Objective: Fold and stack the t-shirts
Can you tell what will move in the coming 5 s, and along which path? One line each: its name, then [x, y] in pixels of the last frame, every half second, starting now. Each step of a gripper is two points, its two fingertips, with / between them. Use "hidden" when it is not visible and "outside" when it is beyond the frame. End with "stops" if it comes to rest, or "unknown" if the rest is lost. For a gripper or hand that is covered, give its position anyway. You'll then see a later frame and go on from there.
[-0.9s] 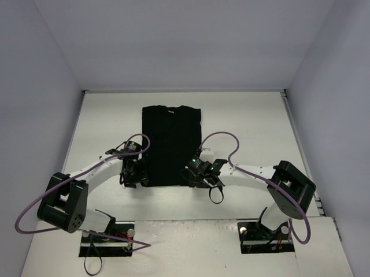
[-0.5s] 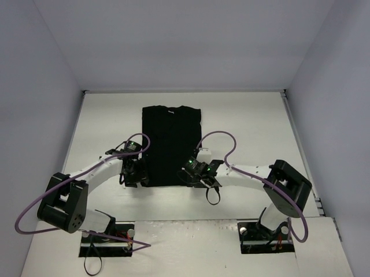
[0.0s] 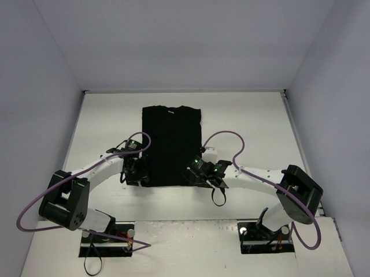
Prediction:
black t-shirt: [172, 147] [172, 147] [174, 155] [173, 152] [173, 146] [173, 142] [173, 140] [173, 139] [174, 138] [180, 136] [181, 136]
robot's left gripper: [140, 184]/[147, 182] [145, 182]/[145, 182] [144, 182]/[144, 182] [141, 184]/[141, 184] [141, 144]/[141, 144] [144, 128]/[144, 128] [144, 129]/[145, 128] [133, 105]/[139, 103] [150, 127]/[155, 124] [145, 122]/[149, 119] [164, 119]/[169, 117]
robot's right gripper: [195, 182]/[205, 183] [197, 181]/[199, 181] [201, 188]/[201, 188] [201, 184]/[201, 184] [202, 140]/[202, 140] [198, 124]/[198, 124] [196, 124]/[199, 123] [198, 105]/[205, 105] [181, 118]/[186, 119] [194, 120]/[198, 121] [191, 125]/[195, 126]

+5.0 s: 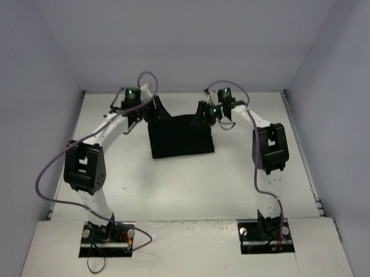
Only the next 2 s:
black t-shirt: [180, 136] [183, 141] [184, 143] stops
robot's left gripper: [165, 119]/[169, 117] [162, 152]/[167, 150] [133, 118]/[143, 116] [61, 127]/[85, 122] [59, 141]/[85, 135]
robot's right gripper: [191, 125]/[195, 126] [197, 150]/[201, 150] [218, 116]/[231, 117] [277, 109]/[305, 115] [286, 113]/[315, 120]

